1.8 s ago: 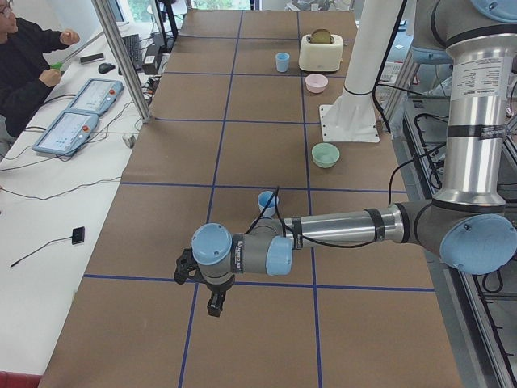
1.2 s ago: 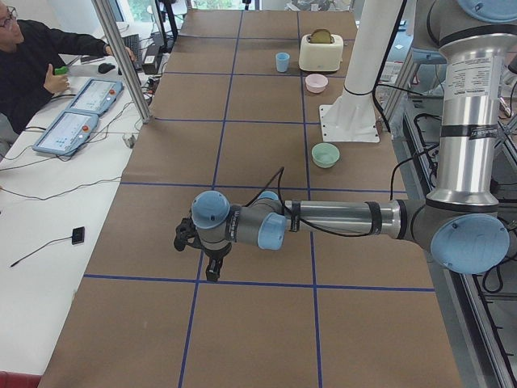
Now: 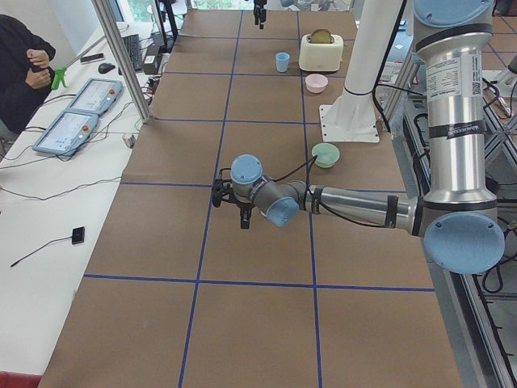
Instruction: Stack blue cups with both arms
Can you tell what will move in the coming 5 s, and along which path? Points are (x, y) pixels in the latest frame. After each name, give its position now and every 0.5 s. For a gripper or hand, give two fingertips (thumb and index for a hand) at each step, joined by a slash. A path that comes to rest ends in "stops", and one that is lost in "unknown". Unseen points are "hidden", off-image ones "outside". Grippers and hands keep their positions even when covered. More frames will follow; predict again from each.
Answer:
light blue cup: (267, 204) (267, 204) (267, 204) (267, 204) (267, 204) (267, 204) (267, 202) (264, 195) (259, 173) (252, 145) (246, 117)
dark drink bottle: hidden hidden hidden (45, 77) (38, 69) (30, 59) (21, 45) hidden hidden hidden hidden
left gripper: (244, 229)/(246, 225) (250, 225)/(252, 221) (256, 222)/(258, 218) (263, 218)/(263, 214) (263, 220)/(264, 216) (263, 221)/(264, 217) (263, 215)/(264, 214) (261, 206)/(262, 205) (257, 182)/(259, 180) (252, 151)/(254, 149) (247, 120)/(250, 119)
right gripper: (262, 29)/(257, 25) (264, 32)/(259, 29) (267, 36)/(261, 32) (270, 39)/(263, 36) (271, 41)/(264, 37) (272, 43)/(264, 39) (272, 45)/(265, 41) (273, 46)/(266, 42) (274, 49)/(267, 45) (276, 52)/(269, 48) (278, 55)/(271, 51)
hand on the left: (30, 69)/(48, 72) (37, 74)/(50, 77) (44, 79)/(51, 82) (50, 83)/(52, 87) (43, 73)/(49, 77) (33, 58)/(41, 63) (11, 30)/(23, 39) outside outside outside outside
hand on the right: (31, 59)/(27, 53) (33, 61)/(34, 59) (35, 63)/(41, 64) (36, 64)/(47, 69) (39, 57)/(42, 57) (41, 51)/(37, 47) stops

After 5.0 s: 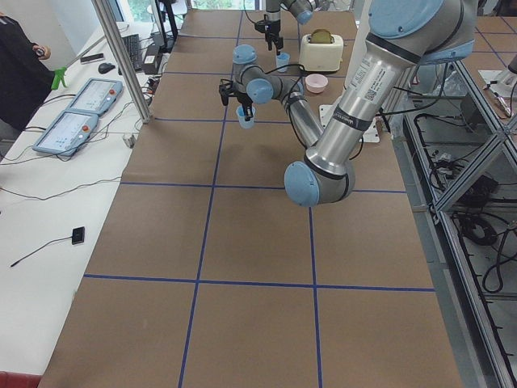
light blue cup: (282, 62) (282, 62) (282, 62) (282, 62) (283, 62) (283, 63) (283, 62) (280, 61) (271, 61) (262, 62) (257, 69)
dark drink bottle: hidden hidden (31, 58) (31, 57) (31, 55) (27, 49) (26, 46) (24, 44) hidden hidden hidden
left gripper: (247, 120)/(250, 119) (250, 117)/(253, 116) (253, 114)/(256, 112) (253, 113)/(256, 111) (252, 114)/(255, 113) (251, 114)/(255, 112) (251, 115)/(255, 113) (250, 119)/(254, 116) (243, 130)/(247, 128) (237, 142)/(240, 140) (231, 164)/(234, 161)
right gripper: (278, 55)/(271, 51) (281, 56)/(273, 52) (283, 56)/(276, 52) (284, 57)/(278, 54) (284, 58)/(280, 55) (283, 58)/(281, 56) (281, 56)/(280, 55) (278, 55)/(276, 53) (269, 55)/(267, 54) (260, 56)/(258, 54) (256, 63)/(254, 61)
hand on the left: outside outside (33, 53)/(41, 58) (34, 51)/(43, 57) (34, 49)/(45, 55) (31, 42)/(42, 51) (24, 35)/(34, 42) (19, 29)/(28, 36) outside outside outside

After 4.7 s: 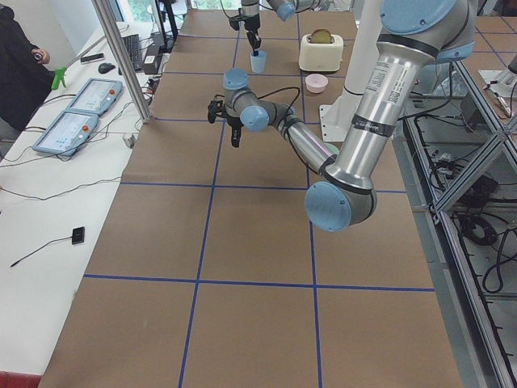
light blue cup: (258, 62) (256, 75) (255, 88) (254, 98) (253, 101) (253, 105) (252, 109) stops
left gripper: (234, 147)/(237, 145) (229, 178)/(231, 175) (223, 208)/(226, 205) (219, 233)/(222, 229) (217, 242)/(220, 238) (214, 249)/(216, 244) (210, 255)/(213, 250) (208, 261)/(210, 256) (209, 265)/(212, 260) (210, 268)/(213, 263) (211, 269)/(213, 264)
right gripper: (256, 56)/(254, 54) (255, 68)/(254, 67) (254, 81)/(253, 79) (253, 91)/(252, 89) (251, 91)/(249, 89) (242, 82)/(241, 79) (232, 72)/(233, 69) (224, 60)/(226, 56) (221, 37)/(222, 33) (224, 20)/(226, 17) (240, 15)/(242, 13)
hand on the right: (38, 57)/(34, 53) (38, 60)/(38, 58) (38, 63)/(43, 64) (40, 66)/(48, 68) (46, 69)/(53, 69) (46, 68)/(54, 68) (46, 67)/(55, 67) stops

